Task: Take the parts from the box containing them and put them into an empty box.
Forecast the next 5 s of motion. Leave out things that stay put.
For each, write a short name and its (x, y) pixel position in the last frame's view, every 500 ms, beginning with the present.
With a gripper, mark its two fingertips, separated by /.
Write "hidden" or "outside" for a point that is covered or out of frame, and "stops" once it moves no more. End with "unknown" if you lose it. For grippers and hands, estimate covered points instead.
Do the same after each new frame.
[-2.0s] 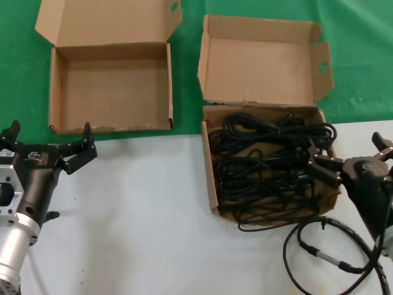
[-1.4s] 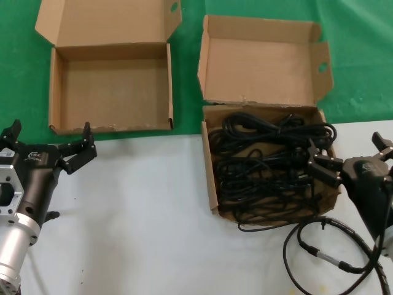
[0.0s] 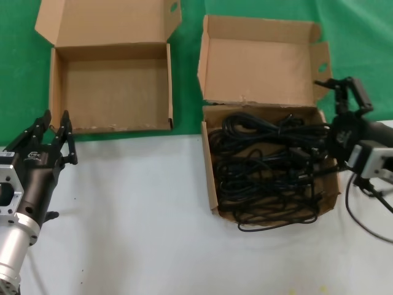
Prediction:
bundled black power cable: (279, 129) (279, 129) (279, 128) (278, 127) (277, 124) (277, 87) (201, 61) (125, 34) (114, 70) (112, 77) (112, 77)
robot's left gripper: (44, 113)/(68, 114) (53, 112)/(60, 112) stops
robot's right gripper: (292, 153)/(314, 88) (279, 148)/(277, 88) (274, 144)/(268, 92) (271, 142)/(266, 103) (268, 137)/(264, 121) (263, 98)/(262, 90) (184, 40)/(183, 31) (116, 47)/(114, 39) (117, 53)/(114, 41) (172, 27)/outside (217, 45)/outside

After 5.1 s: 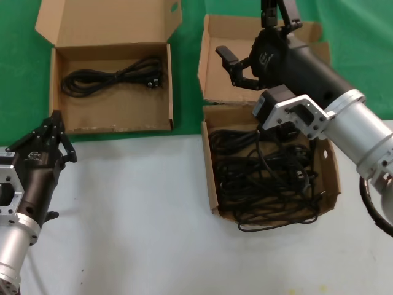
robot's left gripper: (54, 112)/(59, 112) (49, 113)/(63, 113) (39, 115)/(71, 116) (24, 120)/(82, 121) (19, 123)/(85, 124) stops
robot's right gripper: (218, 48)/outside (230, 69)/(269, 3) (246, 87)/(298, 30) (263, 104)/(324, 61) (283, 121)/(347, 95) (303, 139)/(367, 127) (305, 141)/(369, 130) stops

